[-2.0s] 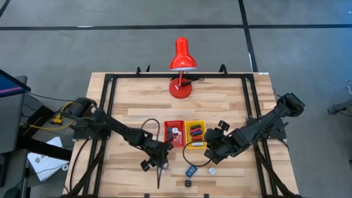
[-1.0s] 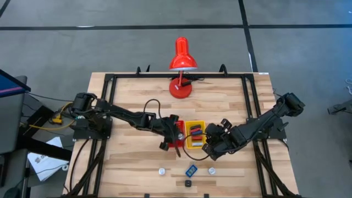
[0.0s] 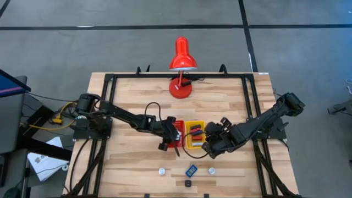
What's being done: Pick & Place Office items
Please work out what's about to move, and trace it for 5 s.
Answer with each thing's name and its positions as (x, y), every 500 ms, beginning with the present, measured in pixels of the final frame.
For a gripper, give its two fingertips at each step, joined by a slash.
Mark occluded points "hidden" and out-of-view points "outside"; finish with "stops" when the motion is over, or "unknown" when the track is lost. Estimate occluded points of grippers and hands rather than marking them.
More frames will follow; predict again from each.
white pencil sharpener: (162, 171) (162, 171) (162, 171) (162, 171) (162, 171) (162, 171) (162, 171) (163, 170) (164, 169) (167, 160) (171, 145)
robot's left gripper: (178, 135)/(177, 140) (178, 134)/(177, 141) (179, 133)/(177, 140) (171, 146)/(167, 156) (168, 163)/(161, 176) (166, 164)/(161, 176) (165, 164)/(161, 175) (164, 166)/(161, 174) (164, 168)/(162, 172) (166, 165)/(164, 170) (172, 142)/(171, 147)

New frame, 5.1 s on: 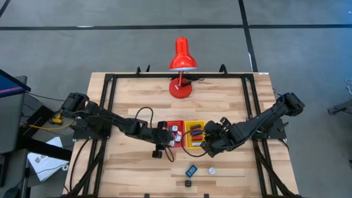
robot's left gripper: (172, 141)/(171, 146) (172, 138)/(172, 143) (173, 140)/(172, 145) (173, 139)/(172, 146) (172, 139)/(172, 145) (173, 135)/(172, 143) (174, 134)/(172, 145) (171, 129)/(169, 140) (170, 127)/(169, 139) (172, 126)/(172, 137) (173, 125)/(172, 137)
robot's right gripper: (205, 134)/(209, 129) (205, 133)/(209, 129) (205, 133)/(209, 129) (205, 133)/(209, 129) (205, 134)/(209, 129) (206, 144)/(210, 138) (210, 164)/(216, 156) (209, 172)/(215, 164) (214, 179)/(220, 170) (212, 180)/(216, 171) (207, 177)/(211, 168)

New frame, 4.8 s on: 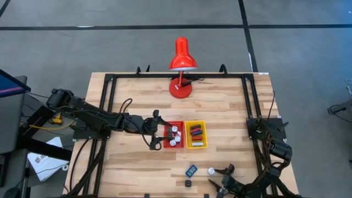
white and purple pencil sharpener: (211, 171) (210, 172) (205, 158) (189, 154) (173, 151) (166, 149) (166, 149) (167, 150) stops
robot's left gripper: (173, 125)/(172, 137) (173, 126)/(172, 137) (172, 126)/(171, 138) (168, 133)/(165, 144) (169, 143)/(163, 154) (171, 146)/(164, 156) (173, 149)/(166, 159) (171, 151)/(167, 156) stops
robot's right gripper: (208, 178)/(212, 169) (206, 173)/(209, 167) (203, 160)/(205, 156) (176, 155)/(176, 151) (170, 158)/(169, 154) (167, 154)/(166, 151) (167, 153)/(166, 150) (168, 155)/(167, 152) (169, 156)/(168, 153) (170, 157)/(168, 153) (171, 158)/(168, 150)

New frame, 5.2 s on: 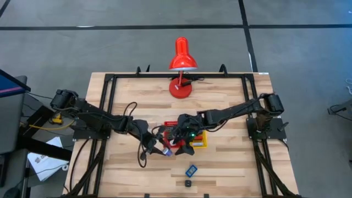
white and purple pencil sharpener: (168, 152) (174, 133) (178, 132) stops
robot's left gripper: (170, 150)/(166, 154) (176, 131)/(175, 136) (180, 129)/(179, 134) (180, 129)/(179, 133) (179, 129)/(178, 134) (177, 130)/(176, 134) (178, 129)/(176, 135) (178, 127)/(177, 133) (172, 132)/(170, 138) (167, 135)/(164, 142) (167, 135)/(164, 142)
robot's right gripper: (175, 155)/(173, 145) (193, 149)/(192, 138) (199, 142)/(198, 132) (198, 142)/(198, 132) (198, 142)/(198, 132) (198, 142)/(198, 132) (198, 142)/(198, 132) (198, 142)/(198, 132) (201, 152)/(199, 139) (195, 172)/(196, 160) (192, 177)/(194, 165)

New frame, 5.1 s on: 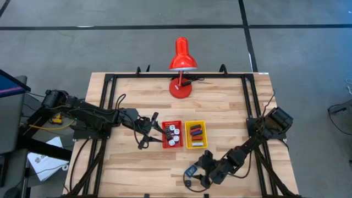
blue eraser: (191, 171) (191, 171) (191, 171) (191, 171) (191, 171) (191, 171) (191, 171) (190, 155) (189, 138) (188, 122) (181, 121)
robot's left gripper: (167, 135)/(164, 142) (167, 135)/(164, 142) (167, 135)/(164, 141) (167, 134)/(165, 140) (167, 134)/(165, 140) (167, 134)/(165, 140) (167, 134)/(165, 140) (167, 134)/(165, 140) (168, 134)/(165, 140) (169, 120)/(169, 127) (171, 112)/(173, 121)
robot's right gripper: (193, 177)/(195, 165) (196, 176)/(197, 164) (198, 173)/(195, 160) (196, 173)/(192, 161) (196, 173)/(192, 161) (195, 175)/(190, 163) (194, 175)/(190, 164) (194, 172)/(192, 167) (194, 159)/(194, 153) (190, 126)/(192, 121) (185, 121)/(187, 115)

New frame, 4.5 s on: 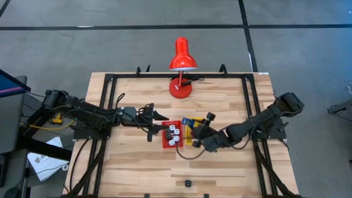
blue eraser: (188, 122) (181, 121) (176, 120) (173, 120) (173, 120) (173, 123) (173, 126) (173, 129) (173, 131) stops
robot's left gripper: (169, 120)/(169, 127) (171, 112)/(173, 121) (172, 115)/(173, 124) (171, 118)/(173, 123) (172, 119)/(172, 121) (172, 121)/(172, 123) (170, 124)/(170, 126) (170, 129)/(169, 131) (170, 131)/(170, 134) stops
robot's right gripper: (190, 126)/(192, 121) (185, 121)/(187, 115) (175, 124)/(176, 119) (175, 124)/(177, 119) (175, 124)/(177, 119) (177, 131)/(181, 120) (180, 124)/(185, 113) (173, 135)/(176, 124) (171, 137)/(174, 126) (172, 133)/(173, 130) (172, 133)/(173, 132)

